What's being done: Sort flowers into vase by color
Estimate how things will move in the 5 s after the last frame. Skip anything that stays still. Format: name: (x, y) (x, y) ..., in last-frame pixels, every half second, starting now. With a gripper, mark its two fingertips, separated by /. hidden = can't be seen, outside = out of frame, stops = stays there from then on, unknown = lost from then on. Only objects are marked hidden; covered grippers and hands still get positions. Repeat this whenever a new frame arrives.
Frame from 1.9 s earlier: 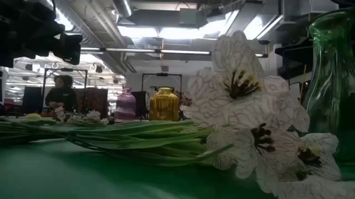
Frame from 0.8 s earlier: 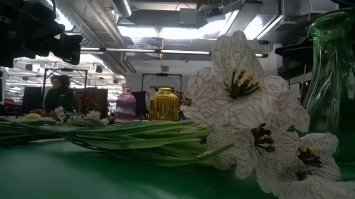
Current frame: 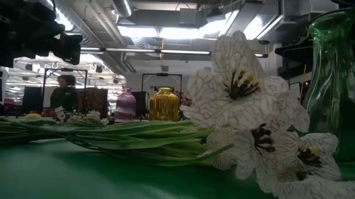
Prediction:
robot's left gripper: (81, 38)/(65, 28) (81, 38)/(65, 28) (81, 38)/(65, 28) (84, 23)/(70, 10) (98, 35)/(93, 22) (103, 23)/(98, 6) (87, 80)/(88, 68) (85, 86)/(100, 74) (58, 90)/(79, 81) (15, 101)/(34, 98) (9, 118)/(28, 117)

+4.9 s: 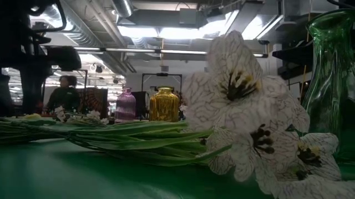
yellow tulip: (17, 119) (18, 120) (31, 120) (61, 105) (104, 50) (125, 27) (137, 19) (161, 25) (174, 34) (173, 41) (169, 48)
robot's left gripper: (10, 116)/(29, 114) (6, 128)/(24, 127) (27, 132)/(28, 131) (55, 118)/(56, 118) (117, 46)/(118, 46) (140, 27)/(140, 27) outside outside (182, 24)/(183, 24) (183, 43)/(183, 43) (180, 51)/(180, 51)

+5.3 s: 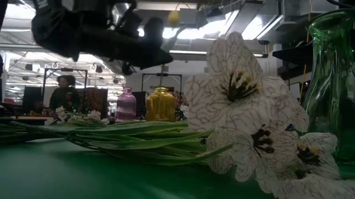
yellow tulip: (168, 53) (162, 44) (163, 45) (162, 48) (167, 53) (171, 58) stops
yellow glass vase: (161, 108) (154, 109) (154, 109) (151, 111) stops
robot's left gripper: (171, 59)/(172, 59) (168, 47)/(169, 47) (169, 51)/(169, 51) (169, 55)/(170, 54) (165, 58)/(171, 57) (146, 50)/(157, 54) (135, 31)/(143, 34) (127, 57)/(127, 45) (89, 81)/(96, 68) (81, 72)/(72, 48) (90, 85)/(68, 65)

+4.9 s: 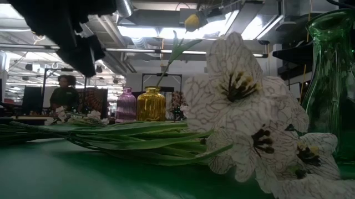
white lily bunch with long leaves: (215, 123) (215, 123) (215, 123) (219, 109) (223, 95) (227, 82) hidden hidden hidden hidden hidden
robot's left gripper: (91, 76)/(71, 53) (83, 116)/(53, 104) (86, 139)/(53, 135) (98, 149)/(67, 149) (100, 148)/(97, 148) (122, 98)/(122, 97) (160, 0)/outside outside outside outside outside

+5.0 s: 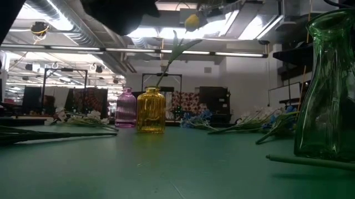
white lily bunch with long leaves: hidden hidden hidden (324, 11) (302, 23) (303, 29) (304, 38) (303, 47) stops
green glass vase: (332, 91) (332, 91) (332, 91) (331, 91) (316, 97) (311, 97) stops
robot's left gripper: outside outside outside outside outside outside outside (298, 1)/outside (287, 7)/outside (277, 10)/outside (251, 16)/(281, 2)

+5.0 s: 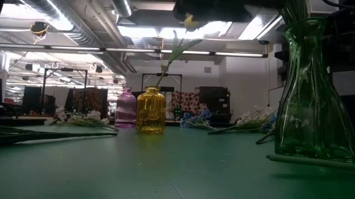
yellow tulip: (172, 60) (172, 60) (172, 60) (171, 60) (168, 60) (165, 61) stops
robot's left gripper: (251, 16)/(281, 2) (194, 50)/(209, 49) (182, 41)/(198, 38) (206, 50)/(220, 42) (219, 70)/(235, 63) (227, 55)/(245, 44) outside outside (219, 9)/outside (212, 43)/(232, 38) (218, 55)/(240, 51)

